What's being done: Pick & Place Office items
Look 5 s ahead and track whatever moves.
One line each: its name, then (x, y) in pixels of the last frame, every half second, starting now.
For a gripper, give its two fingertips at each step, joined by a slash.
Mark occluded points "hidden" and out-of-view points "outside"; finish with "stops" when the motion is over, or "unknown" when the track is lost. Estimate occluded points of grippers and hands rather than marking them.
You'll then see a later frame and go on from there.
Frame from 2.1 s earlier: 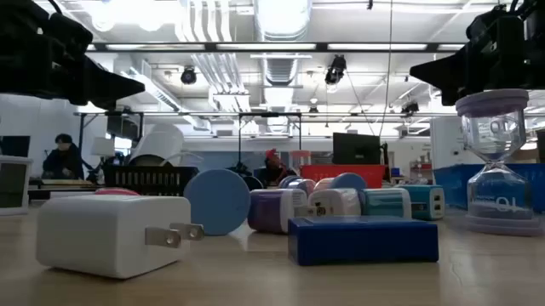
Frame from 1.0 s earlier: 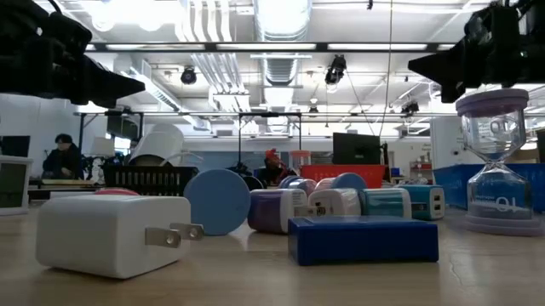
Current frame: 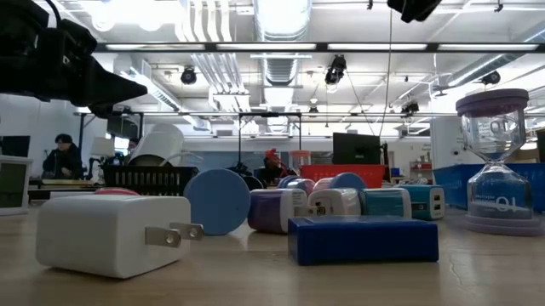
purple hourglass: (497, 162) (497, 162) (497, 162) (497, 162) (496, 162) (475, 127) (429, 40) (425, 10) (433, 48) (436, 65) (474, 75)
robot's left gripper: (146, 91)/(146, 91) (146, 94)/(146, 94) (146, 97)/(146, 97) (146, 100)/(146, 100) (146, 103)/(146, 103) (146, 105)/(146, 104) (146, 105)/(146, 105) (146, 109)/(146, 109) stops
robot's right gripper: (422, 2)/(409, 19) outside/(438, 24) (534, 35)/(459, 77) (518, 96)/(462, 112) (508, 117)/(465, 125) (506, 100)/(470, 112) outside/(412, 12) outside/(436, 21) (460, 39)/(441, 63) (450, 49)/(442, 67) (490, 52)/(490, 62)

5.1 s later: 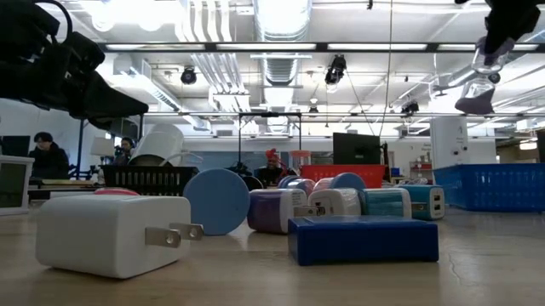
purple hourglass: (484, 76) (480, 116) (459, 150) (457, 162) (455, 171) stops
robot's left gripper: (147, 111)/(147, 111) (147, 111)/(147, 111) (146, 119)/(146, 119) (146, 122)/(146, 122) (147, 123)/(146, 123) (147, 123)/(146, 123) (146, 123)/(146, 123) (146, 123)/(146, 123) (146, 123)/(146, 123) (146, 123)/(146, 123) (148, 118)/(148, 118)
robot's right gripper: (489, 55)/(488, 63) (473, 102)/(469, 105) (457, 133)/(453, 135) (453, 153)/(449, 154) (453, 155)/(447, 155) (414, 101)/(413, 109) outside outside (411, 38)/(411, 39) (415, 66)/(415, 66) (415, 66)/(415, 66)

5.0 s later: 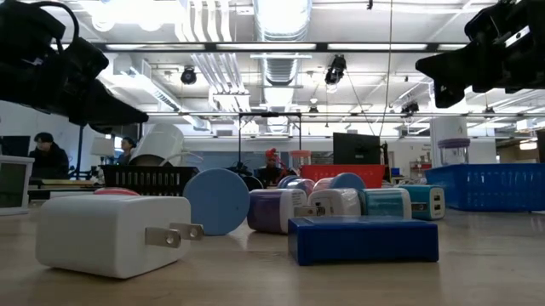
white digital timer: (9, 185) (9, 185) (9, 185) (9, 185) (9, 185) (9, 185) (9, 185) (9, 185) (13, 178) (16, 171) (20, 164)
robot's left gripper: (148, 118)/(148, 118) (144, 87)/(144, 87) (114, 55)/(113, 55) (74, 95)/(69, 93) (71, 123)/(24, 117) (60, 145)/outside (47, 167)/outside (44, 174)/outside (33, 176)/outside (33, 175)/outside (46, 153)/(5, 149)

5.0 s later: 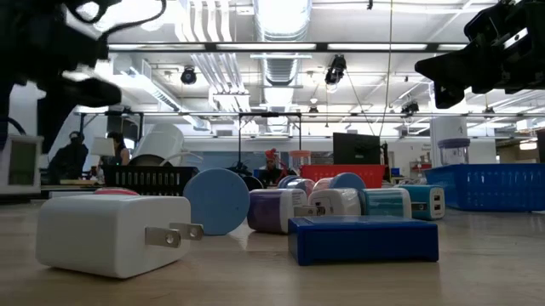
white digital timer: (20, 164) (77, 116) (134, 68) (155, 63) (153, 88) (172, 71) (224, 46) (291, 70) (324, 105) hidden hidden
robot's left gripper: (46, 153)/(5, 149) (113, 52)/(83, 41) (158, 31)/(143, 19) (154, 68)/(142, 58) (150, 91)/(137, 83) (164, 67)/(155, 59) (222, 41)/(219, 34) (293, 61)/(294, 57) (324, 130)/(328, 130) (337, 163)/(341, 164) (333, 177)/(337, 180)

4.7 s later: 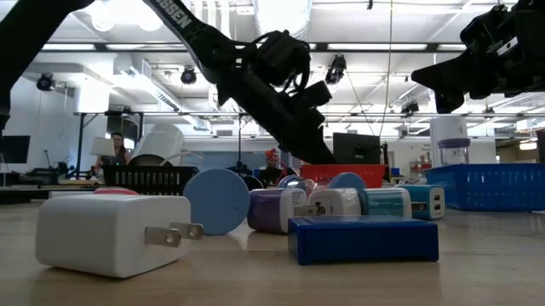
robot's left gripper: (336, 170)/(340, 172) (331, 180)/(335, 182) (325, 186)/(329, 189) (327, 161)/(331, 163) (288, 38)/(288, 35) outside (167, 37)/(167, 37) (154, 75)/(154, 75) (151, 90)/(151, 90) (151, 90)/(151, 90) (150, 95)/(150, 95)
robot's right gripper: (411, 77)/(411, 78) (411, 77)/(411, 78) (411, 77)/(411, 78) (411, 77)/(411, 78) (411, 77)/(411, 78) (411, 77)/(411, 78) (408, 80)/(408, 80) (407, 81)/(407, 81) (407, 81)/(407, 81) (400, 56)/(400, 57) (381, 50)/(380, 51)

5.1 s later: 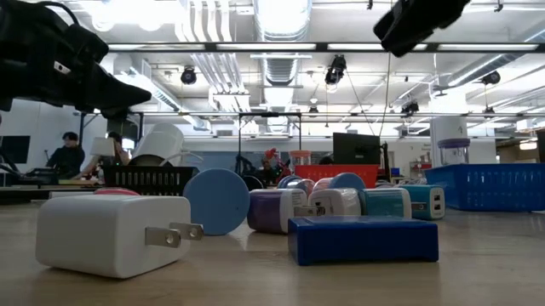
teal USB charger: (420, 201) (420, 201) (420, 201) (420, 201) (408, 165) (363, 76) (387, 1) (414, 31) (416, 54) (411, 66) (355, 52)
robot's right gripper: (387, 44)/(385, 46) (419, 89)/(385, 99) (443, 167)/(389, 166) (448, 197)/(400, 191) (442, 204)/(411, 200) (370, 65)/(350, 74) outside/(383, 7) (416, 29)/(404, 43) (418, 61)/(407, 72) (409, 67)/(402, 79) (351, 45)/(349, 55)

